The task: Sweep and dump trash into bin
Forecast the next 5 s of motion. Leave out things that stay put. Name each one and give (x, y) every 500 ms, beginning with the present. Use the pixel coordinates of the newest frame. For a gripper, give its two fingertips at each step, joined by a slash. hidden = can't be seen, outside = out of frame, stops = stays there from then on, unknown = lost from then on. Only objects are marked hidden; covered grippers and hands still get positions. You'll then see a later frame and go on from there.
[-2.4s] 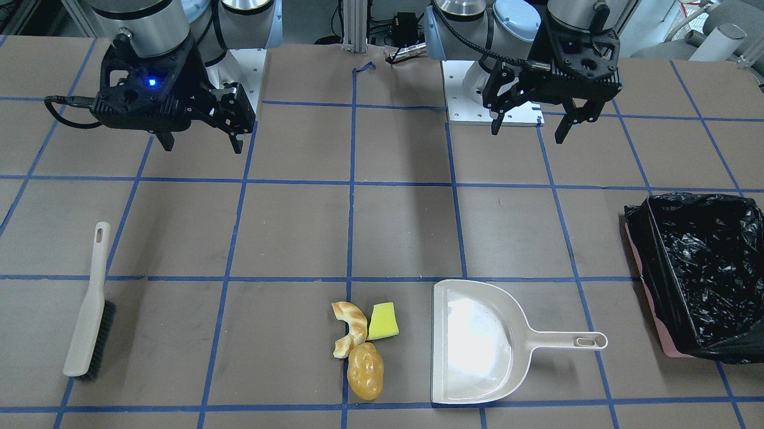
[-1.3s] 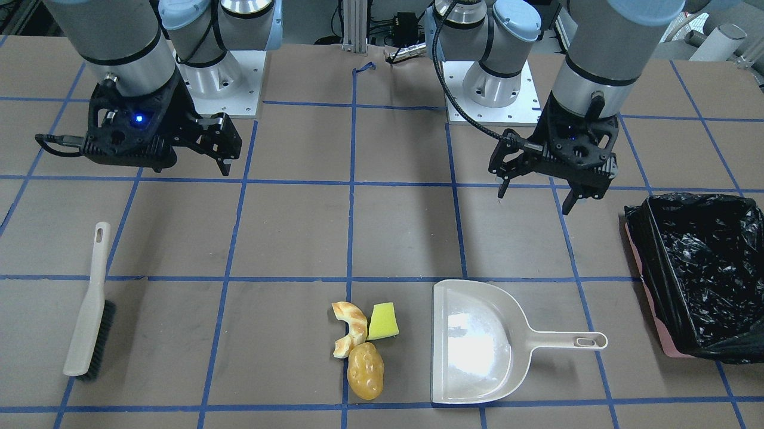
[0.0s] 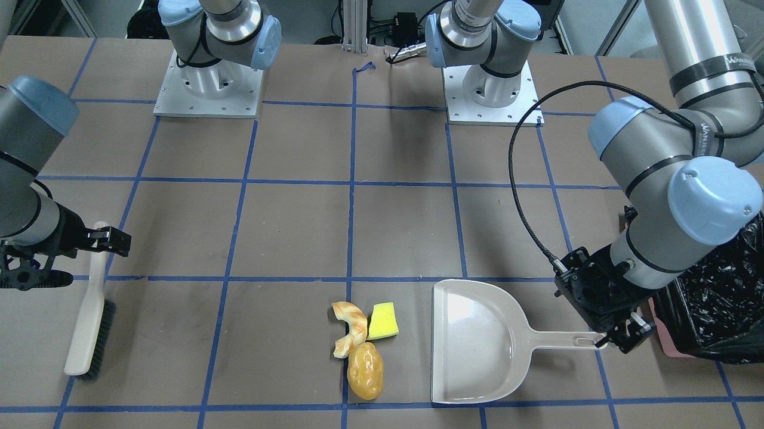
white hand brush: (91, 307) (91, 307) (90, 307) (88, 307) (92, 306) (104, 303) (145, 303) (196, 305) (248, 307) (278, 307) (298, 307)
robot's left gripper: (594, 339)/(556, 294) (584, 365)/(560, 315) (570, 364)/(557, 313) (567, 366)/(558, 315) (558, 365)/(549, 315) (554, 362)/(545, 314) (544, 362)/(538, 315) (535, 363)/(531, 316) (528, 363)/(525, 318) (528, 358)/(525, 325) (526, 349)/(525, 336)
robot's right gripper: (126, 253)/(78, 254) (125, 251)/(81, 253) (122, 250)/(88, 252) (114, 250)/(97, 250) (107, 249)/(93, 249) (120, 244)/(105, 244) (174, 240)/(159, 239) (226, 233)/(211, 230) (275, 234)/(262, 231) (308, 237)/(295, 235) (330, 239)/(318, 236)

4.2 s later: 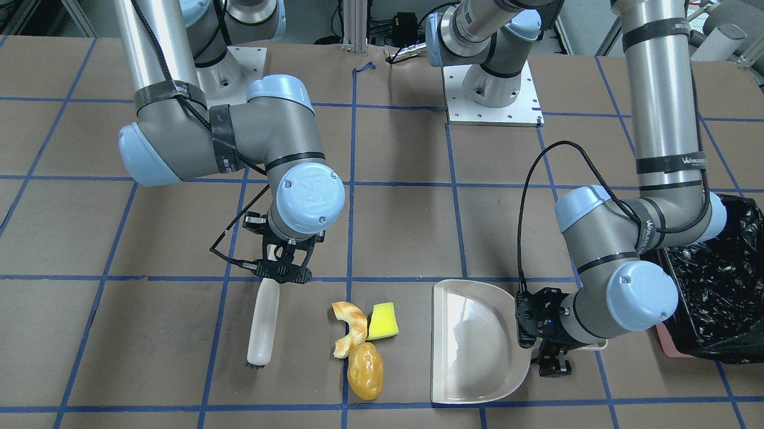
white hand brush: (265, 307) (285, 307) (304, 307) (320, 307) (333, 309) (346, 311) (360, 308) (373, 306) (388, 305) (403, 305) (422, 306)
croissant: (351, 329) (351, 329) (351, 329) (354, 330) (360, 331) (365, 332) (379, 330) (392, 328) (407, 328) (423, 329) (442, 330)
yellow sponge piece: (383, 321) (383, 321) (383, 321) (386, 322) (390, 324) (395, 327) (408, 324) (421, 322) (436, 320) (451, 317) (468, 318)
orange-brown potato: (365, 371) (365, 371) (365, 371) (366, 372) (368, 375) (370, 378) (376, 380) (382, 383) stops
robot's left gripper: (529, 362)/(525, 319) (527, 354)/(525, 329) (525, 345)/(525, 340) stops
robot's right gripper: (287, 236)/(273, 234) (318, 236)/(305, 234) (334, 240)/(322, 237) (345, 243)/(332, 241) (358, 250)/(346, 247) (368, 252)/(356, 249) (374, 251)/(362, 248) (385, 247)/(373, 245) (397, 245)/(385, 243) (413, 247)/(401, 246) (432, 248)/(420, 246)

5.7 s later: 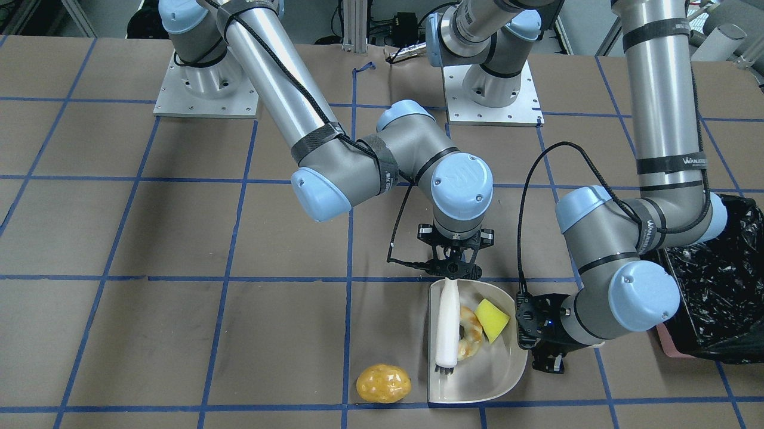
white hand brush: (449, 309) (437, 310) (387, 319) (341, 336) (323, 378) (324, 393) (340, 387) (356, 380) (370, 374) (381, 368) (391, 362)
orange-brown potato: (383, 384) (383, 384) (383, 384) (383, 384) (383, 384) (386, 383) (391, 381) (396, 379) (403, 377) (411, 374) (419, 372)
robot's right gripper: (459, 248)/(447, 247) (447, 249)/(435, 248) (404, 245)/(391, 244) (343, 257)/(328, 258) (307, 295)/(292, 298) (303, 327)/(289, 332) (309, 322)/(296, 328) (334, 308)/(321, 312) (355, 290)/(342, 293) (371, 283)/(359, 286) (383, 285)/(370, 288)

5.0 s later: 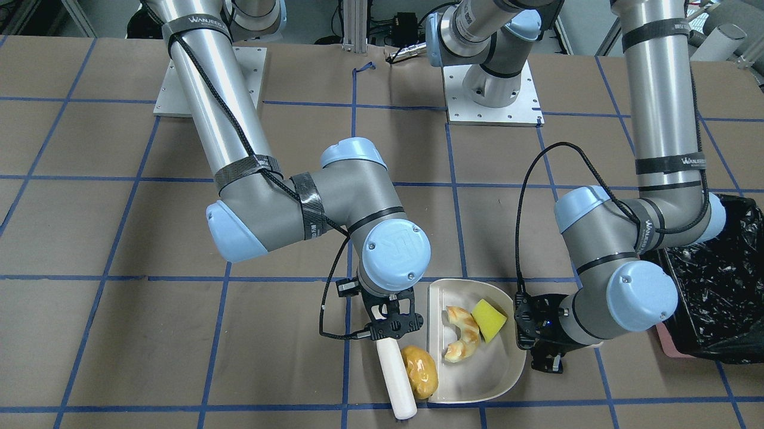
white hand brush: (392, 362) (406, 354) (420, 345) (431, 338) (438, 333) (436, 330) (426, 330) (357, 321) (279, 310) (201, 296) (141, 297)
croissant: (462, 334) (464, 335) (466, 337) (469, 339) (474, 343) (475, 345) (472, 347) (471, 349) (471, 352) (470, 354) (485, 354)
orange-brown potato: (419, 372) (433, 365) (447, 358) (456, 356) (462, 359) (462, 361) (459, 362) (458, 366) (457, 370) (459, 374) (478, 375)
robot's right gripper: (383, 285)/(370, 288) (400, 278)/(387, 280) (420, 270)/(407, 271) (439, 264)/(426, 264) (453, 261)/(440, 260) (464, 261)/(451, 259) (443, 260)/(430, 259) (399, 254)/(386, 251) (320, 243)/(306, 240) (231, 227)/(217, 224) (139, 228)/(124, 228)

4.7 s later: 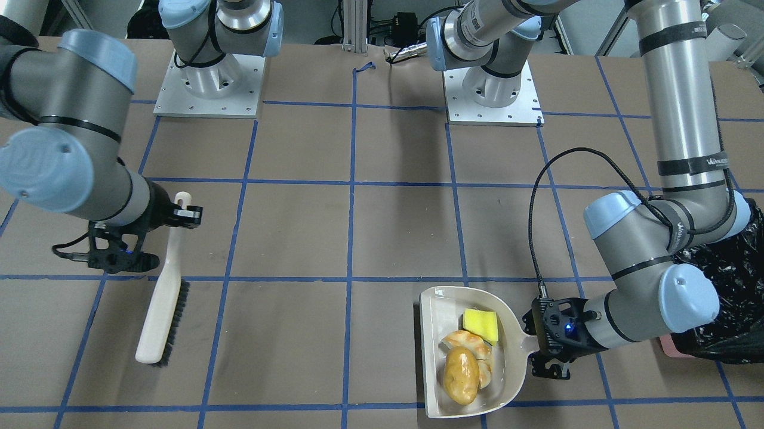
white hand brush: (166, 288) (121, 304) (79, 318) (81, 314) stops
white dustpan: (488, 350) (512, 349) (539, 347) (618, 324) (673, 300) (716, 273) (759, 247) (763, 244) (763, 243) (763, 238) (763, 235)
croissant: (470, 355) (497, 353) (526, 349) (602, 327) hidden hidden hidden hidden (757, 240) (740, 239) (734, 238)
yellow sponge piece: (480, 325) (503, 322) (528, 317) (600, 292) (656, 269) (704, 246) (752, 223) (757, 215) (755, 210) (747, 211) (745, 211)
orange-brown potato: (461, 375) (491, 375) (526, 374) (618, 355) hidden hidden hidden hidden (752, 263) (701, 268) (676, 271)
robot's left gripper: (514, 353)/(514, 348) (524, 351)/(523, 347) (563, 345)/(561, 339) (635, 320)/(632, 314) (716, 287)/(712, 282) outside outside outside outside outside outside
robot's right gripper: (188, 224)/(173, 223) (116, 239)/(101, 239) (102, 257)/(88, 257) (105, 255)/(91, 255) (104, 254)/(91, 255) (105, 255)/(91, 255) (109, 256)/(87, 256) (109, 256)/(86, 256) (108, 257)/(84, 256) (93, 260)/(49, 259) (74, 231)/(15, 229)

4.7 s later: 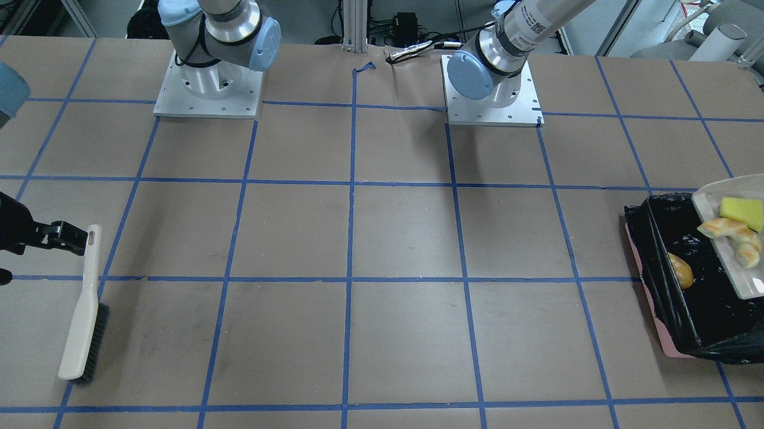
white dustpan: (763, 236) (763, 235) (762, 235) (756, 239) (750, 244) (694, 254) (625, 268) (541, 292) (510, 305) (495, 315) (483, 322)
croissant: (733, 238) (735, 237) (729, 238) (705, 245) (681, 253) hidden hidden hidden hidden hidden (684, 255)
yellow sponge piece: (744, 212) (746, 210) (738, 212) (710, 223) (682, 234) (679, 234) (682, 232) hidden hidden hidden (684, 238)
robot's left gripper: outside outside outside outside outside (760, 255)/(758, 250) (657, 274)/(655, 269) (570, 291)/(569, 286) (534, 318)/(533, 314) (516, 325)/(516, 320) (516, 330)/(515, 325)
robot's right gripper: (83, 252)/(27, 251) (79, 206)/(16, 204) (148, 181)/(84, 175) (207, 161)/(144, 154) (207, 148)/(142, 142) (199, 148)/(133, 143) stops

